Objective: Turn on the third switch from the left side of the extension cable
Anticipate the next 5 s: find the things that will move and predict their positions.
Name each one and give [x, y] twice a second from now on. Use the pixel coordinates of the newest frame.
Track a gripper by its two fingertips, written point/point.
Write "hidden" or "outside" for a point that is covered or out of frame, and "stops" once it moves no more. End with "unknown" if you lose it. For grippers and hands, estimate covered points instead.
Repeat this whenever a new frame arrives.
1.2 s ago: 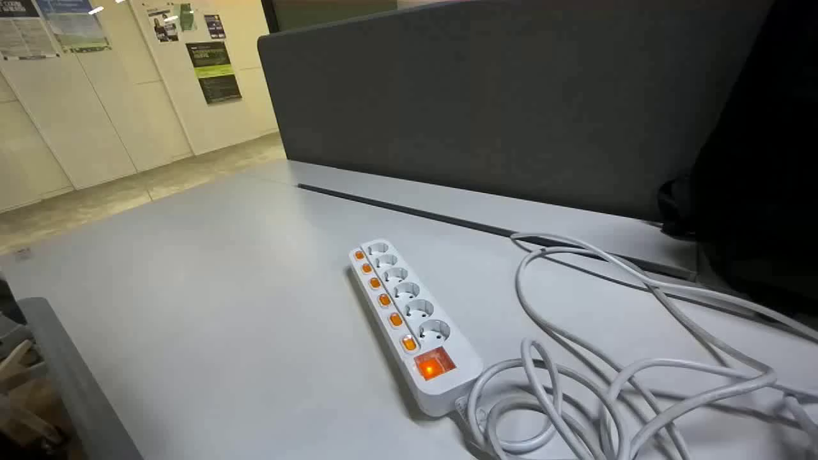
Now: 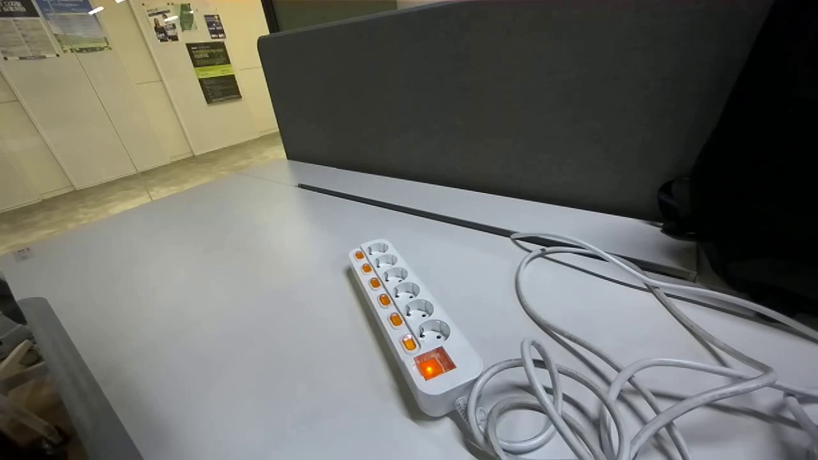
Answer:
gripper: outside outside outside outside/[311, 2] [403, 38]/[353, 57] [400, 63]/[351, 77] [376, 171]/[345, 168] [362, 210]/[355, 208] [358, 214]/[357, 214] [361, 245]/[360, 245] [367, 260]/[366, 260]

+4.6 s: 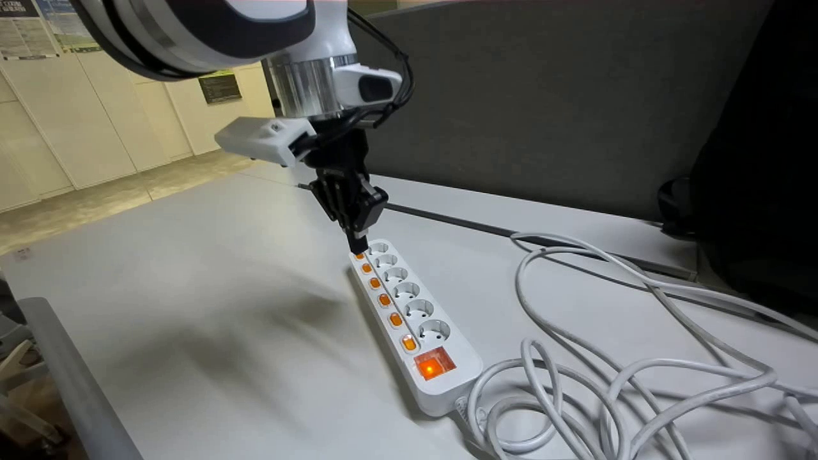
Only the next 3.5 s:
white power strip with cord: [413, 328] [413, 328] [413, 328] [413, 328] [413, 329] [416, 335] [420, 341] [422, 345]
gripper: [361, 251]/[361, 251] [368, 261]/[368, 261] [373, 276]/[373, 276] [374, 277]/[374, 277] [374, 280]/[373, 280] [373, 281]/[373, 281] [371, 284]/[371, 284] [373, 291]/[373, 291]

